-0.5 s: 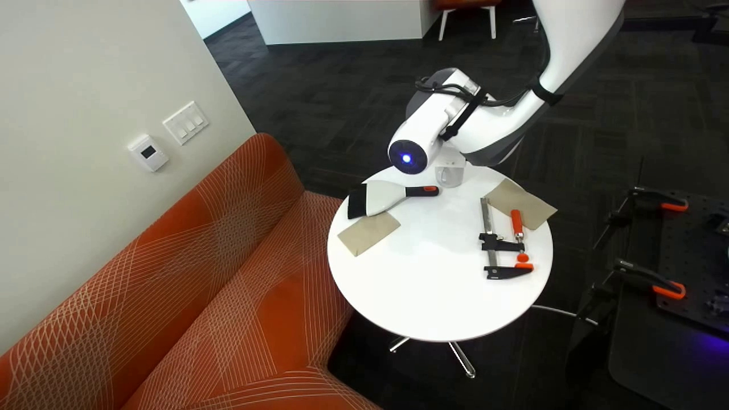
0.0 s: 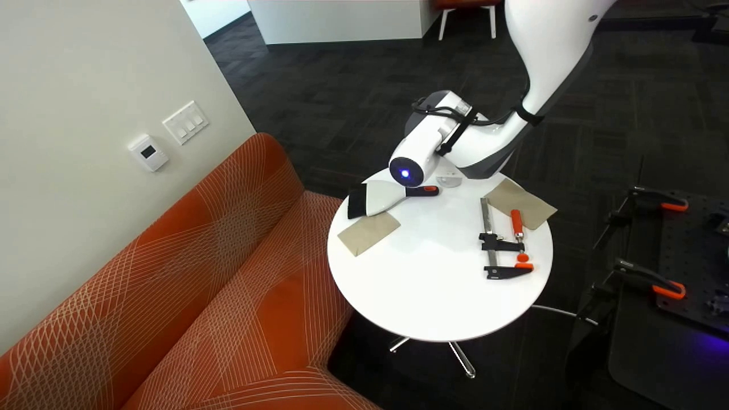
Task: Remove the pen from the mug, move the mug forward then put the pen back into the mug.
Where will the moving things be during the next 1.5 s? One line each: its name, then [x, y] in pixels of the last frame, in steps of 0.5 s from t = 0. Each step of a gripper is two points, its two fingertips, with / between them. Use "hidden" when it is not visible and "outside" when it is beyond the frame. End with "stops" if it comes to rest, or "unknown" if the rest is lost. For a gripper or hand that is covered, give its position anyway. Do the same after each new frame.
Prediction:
gripper: [450, 115]/[445, 115] [449, 128]/[444, 128] [452, 133]/[435, 135] [455, 117]/[423, 117]

